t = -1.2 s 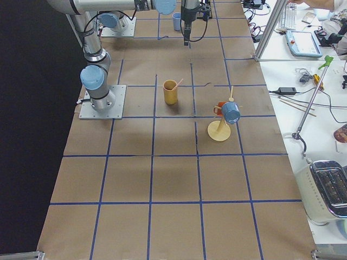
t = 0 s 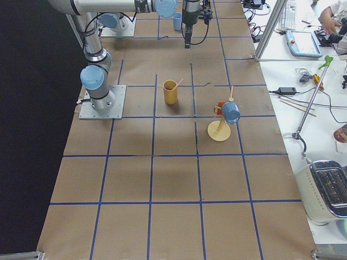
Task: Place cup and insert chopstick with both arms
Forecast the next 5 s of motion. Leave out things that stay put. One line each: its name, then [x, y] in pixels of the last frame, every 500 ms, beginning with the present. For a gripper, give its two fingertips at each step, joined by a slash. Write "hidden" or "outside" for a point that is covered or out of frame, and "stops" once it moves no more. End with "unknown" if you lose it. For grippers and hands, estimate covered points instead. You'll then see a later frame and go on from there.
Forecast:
light blue cup: [177, 21] hidden hidden [177, 21] hidden hidden hidden [191, 52] stops
pink chopstick: [175, 88] [175, 88] [175, 88] [175, 88] [174, 89] [174, 89] [174, 87] [177, 77] [179, 70] [181, 62] [186, 53]
right gripper: [187, 48]/[188, 46] [186, 66]/[187, 64] [185, 81]/[185, 78] [182, 88]/[182, 85] [181, 88]/[181, 86] [180, 86]/[180, 84] [182, 80]/[182, 78] [186, 66]/[186, 64] [188, 58]/[188, 57] [190, 51]/[190, 49] [195, 41]/[195, 40]
left gripper: outside outside outside [178, 24]/[178, 22] [181, 24]/[181, 22] [184, 24]/[184, 22] [187, 24]/[187, 22] outside outside outside outside

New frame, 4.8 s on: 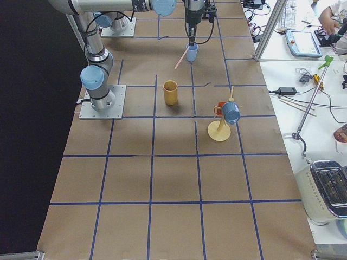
pink chopstick: [182, 57] [192, 44] [197, 36] [199, 31] [198, 36] [196, 41] [195, 45] stops
right gripper: [191, 45]/[191, 44] [201, 32]/[201, 31] [206, 24]/[206, 23] [207, 19]/[207, 18] [206, 25]/[206, 24] [204, 31]/[204, 30] [203, 37]/[203, 36] [202, 38]/[202, 36] [200, 39]/[201, 37] [193, 44]/[194, 41] [187, 49]/[187, 46]

